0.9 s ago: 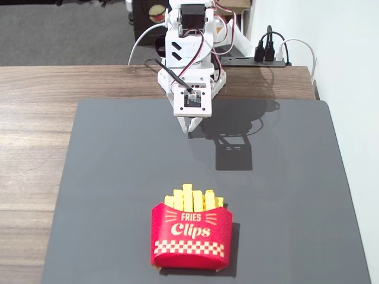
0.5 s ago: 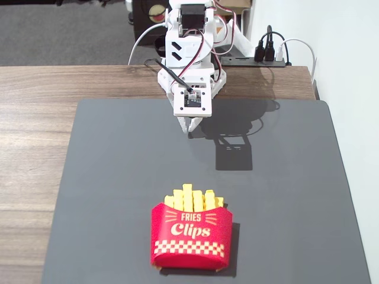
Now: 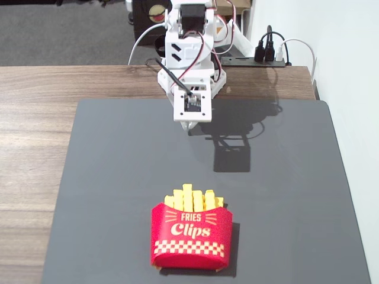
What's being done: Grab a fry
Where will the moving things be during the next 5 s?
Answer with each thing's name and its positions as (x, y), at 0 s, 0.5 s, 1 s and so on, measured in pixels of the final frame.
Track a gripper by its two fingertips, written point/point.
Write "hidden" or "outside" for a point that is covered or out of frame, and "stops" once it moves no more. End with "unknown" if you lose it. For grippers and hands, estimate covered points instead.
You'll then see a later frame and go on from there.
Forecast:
yellow fry clip: (188, 214) (188, 214) (188, 214) (188, 214) (188, 214) (189, 215) (189, 216) (188, 206) (189, 195) (189, 183) (187, 168)
gripper: (187, 129)/(187, 129) (180, 126)/(180, 126) (169, 139)/(169, 139) (165, 170)/(183, 170) (171, 182)/(202, 183) (175, 195)/(197, 196) (179, 197)/(190, 198) (179, 197)/(184, 197) (179, 192)/(184, 192) (185, 171)/(190, 171) (186, 142)/(190, 142)

